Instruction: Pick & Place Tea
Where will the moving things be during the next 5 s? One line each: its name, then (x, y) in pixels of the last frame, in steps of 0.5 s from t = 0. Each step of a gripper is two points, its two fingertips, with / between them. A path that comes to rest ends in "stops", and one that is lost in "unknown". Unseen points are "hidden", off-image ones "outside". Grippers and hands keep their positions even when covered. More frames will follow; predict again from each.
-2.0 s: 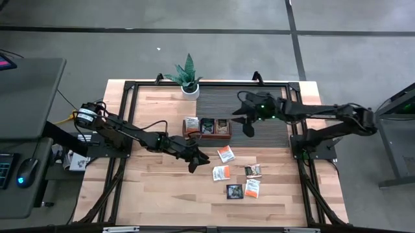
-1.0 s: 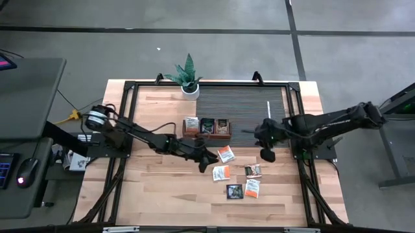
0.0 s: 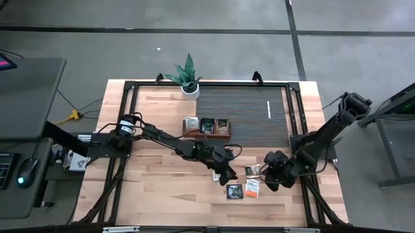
robot's left gripper: (236, 175)/(238, 179) (244, 175)/(246, 178) (241, 171)/(244, 174) (241, 171)/(244, 174) (241, 171)/(244, 174) (242, 164)/(245, 166) (241, 165)/(245, 166) (244, 168)/(250, 171) (242, 166)/(248, 169) (244, 167)/(250, 170) (245, 171)/(248, 172)

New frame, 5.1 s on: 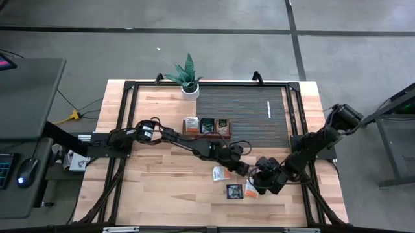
brown tea packet: (252, 172) (251, 172) (251, 172) (249, 169) (248, 167) stops
robot's left gripper: (245, 171)/(247, 173) (243, 173)/(243, 173) (243, 173)/(243, 173) (243, 173)/(243, 173) (244, 169)/(244, 169) (240, 167)/(240, 167) (240, 166)/(240, 166) (241, 166)/(241, 166) (241, 166)/(241, 166) (241, 165)/(241, 165) (233, 156)/(235, 160)
robot's right gripper: (254, 177)/(254, 177) (253, 177)/(253, 177) (254, 179)/(254, 179) (258, 175)/(258, 175) (256, 173)/(256, 169) (252, 165)/(252, 160) (249, 165)/(248, 160) (245, 167)/(244, 162) (243, 167)/(243, 164) (243, 166)/(243, 165) (245, 163)/(245, 163)

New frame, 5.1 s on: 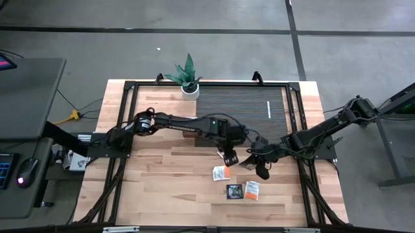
brown tea packet: (247, 165) (252, 160) (239, 139) (226, 124) (220, 124) stops
robot's left gripper: (231, 154)/(233, 159) (230, 139)/(232, 145) (220, 136)/(222, 140) (201, 127)/(200, 130) (197, 129)/(195, 131) (196, 130)/(194, 133) (196, 132)/(194, 134) (196, 131)/(194, 134) (196, 132)/(194, 134) (198, 138)/(197, 140) (202, 141)/(202, 144)
robot's right gripper: (245, 163)/(245, 163) (250, 158)/(250, 158) (243, 135)/(243, 135) (223, 118)/(223, 118) (219, 119)/(219, 119) (221, 119)/(221, 119) (222, 122)/(222, 122) (222, 122)/(223, 120) (226, 119)/(228, 116) (234, 127)/(234, 126) (240, 148)/(240, 148)

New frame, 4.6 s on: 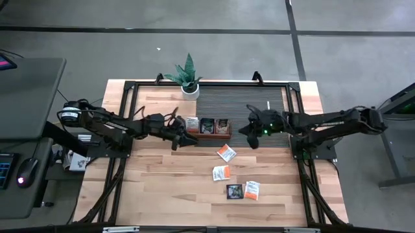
robot's left gripper: (199, 140)/(198, 143) (204, 140)/(204, 144) (206, 146)/(206, 149) (206, 146)/(206, 150) (206, 145)/(206, 149) (206, 146)/(206, 149) (205, 155)/(206, 158) (217, 158)/(218, 160) (220, 153)/(223, 157) (220, 154)/(222, 158) (224, 153)/(225, 158)
robot's right gripper: (238, 132)/(238, 132) (240, 153)/(240, 153) (228, 160)/(228, 160) (224, 157)/(224, 157) (228, 159)/(228, 159) (234, 165)/(234, 165) (234, 164)/(234, 164) (234, 163)/(234, 163) (232, 163)/(232, 163) (242, 151)/(242, 151) (244, 158)/(244, 158)

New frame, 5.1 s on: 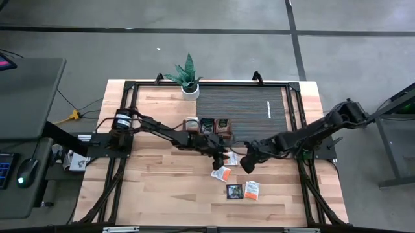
white and orange tea packet: (230, 159) (230, 159) (230, 159) (230, 159) (230, 159) (230, 159) (229, 157) (229, 153) (228, 150) stops
robot's left gripper: (227, 153)/(229, 158) (225, 156)/(226, 161) (223, 156)/(224, 161) (223, 156)/(224, 162) (223, 156)/(224, 162) (223, 157)/(223, 162) (218, 156)/(219, 161) (215, 141)/(216, 148) (221, 145)/(221, 150) (227, 143)/(227, 148) (229, 140)/(229, 145)
robot's right gripper: (244, 160)/(244, 160) (242, 163)/(242, 163) (239, 159)/(242, 158) (238, 157)/(242, 157) (230, 163)/(234, 163) (233, 162)/(234, 162) (233, 162)/(233, 162) (236, 158)/(236, 158) (236, 147)/(236, 147) (236, 147)/(236, 147) (233, 146)/(233, 146)

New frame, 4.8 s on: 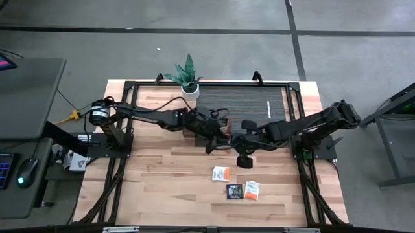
white and orange tea packet: (228, 147) (227, 146) (227, 145) (225, 139) (213, 127) (196, 118) (191, 122) (191, 124) stops
robot's left gripper: (228, 139)/(229, 144) (229, 139)/(230, 143) (229, 142)/(229, 142) (230, 139)/(230, 139) (216, 116)/(216, 116) (195, 117)/(195, 117) (190, 119)/(190, 119) (190, 121)/(190, 122) (194, 117)/(196, 120) (192, 120)/(195, 123) (194, 114)/(196, 117)
robot's right gripper: (235, 146)/(235, 146) (233, 146)/(233, 146) (233, 146)/(233, 146) (240, 142)/(242, 137) (254, 142)/(257, 137) (248, 145)/(251, 140) (244, 144)/(248, 139) (243, 144)/(247, 139) (243, 144)/(247, 140) (245, 145)/(248, 141) (245, 149)/(248, 144)

